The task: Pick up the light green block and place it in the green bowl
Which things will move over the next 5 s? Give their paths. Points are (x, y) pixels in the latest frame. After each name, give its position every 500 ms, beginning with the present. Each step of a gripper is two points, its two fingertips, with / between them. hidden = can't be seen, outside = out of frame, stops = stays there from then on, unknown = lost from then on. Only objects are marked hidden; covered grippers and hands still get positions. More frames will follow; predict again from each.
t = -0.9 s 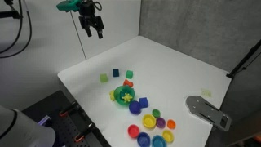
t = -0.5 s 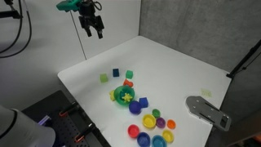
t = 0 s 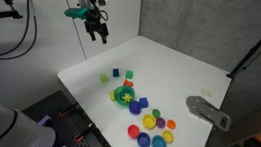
light green block: (104, 78) (104, 78) (104, 78) (104, 78) (104, 78) (104, 78) (104, 78) (104, 78) (104, 78) (109, 74) (116, 71)
gripper: (105, 44)/(95, 41) (109, 54)/(99, 48) (110, 65)/(99, 60) (111, 74)/(99, 71) (110, 75)/(99, 72) (108, 77)/(97, 75) (107, 75)/(96, 75) (107, 76)/(97, 77) (107, 76)/(100, 78) (111, 74)/(105, 75) (120, 68)/(114, 69)

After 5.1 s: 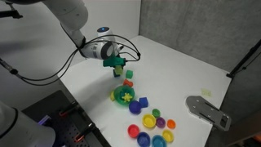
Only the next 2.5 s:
light green block: (119, 70) (125, 79) (126, 89) stops
gripper: (123, 69)/(116, 69) (129, 78)/(123, 78) (130, 85)/(119, 83) (122, 80)/(110, 76) (117, 72)/(105, 66) (108, 57)/(98, 50)

